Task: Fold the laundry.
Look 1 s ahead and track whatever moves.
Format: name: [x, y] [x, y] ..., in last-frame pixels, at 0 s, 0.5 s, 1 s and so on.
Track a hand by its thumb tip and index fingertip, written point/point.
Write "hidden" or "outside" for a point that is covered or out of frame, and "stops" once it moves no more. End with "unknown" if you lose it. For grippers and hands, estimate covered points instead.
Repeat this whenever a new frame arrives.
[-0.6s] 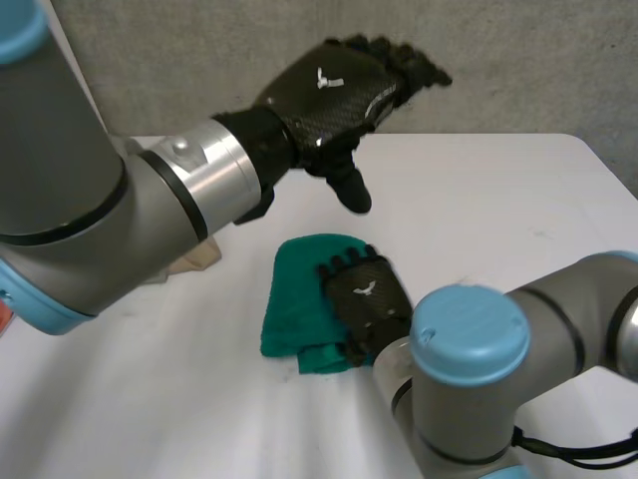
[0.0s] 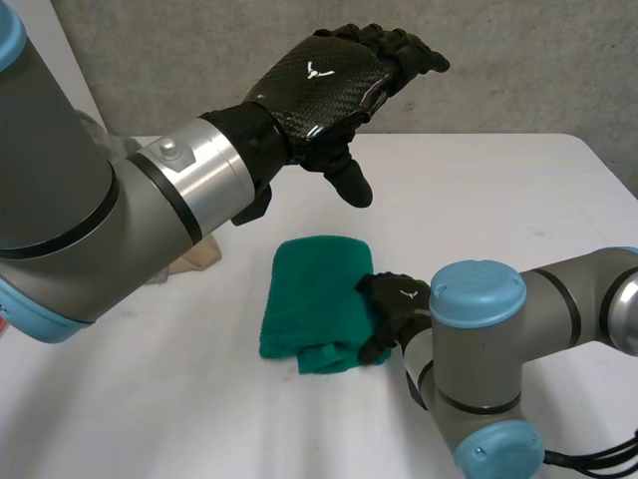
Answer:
green towel: [320, 303] [381, 266] [544, 214]
right robot hand: [364, 358]/[360, 287] [432, 279]/[423, 240] [601, 237]/[600, 212]

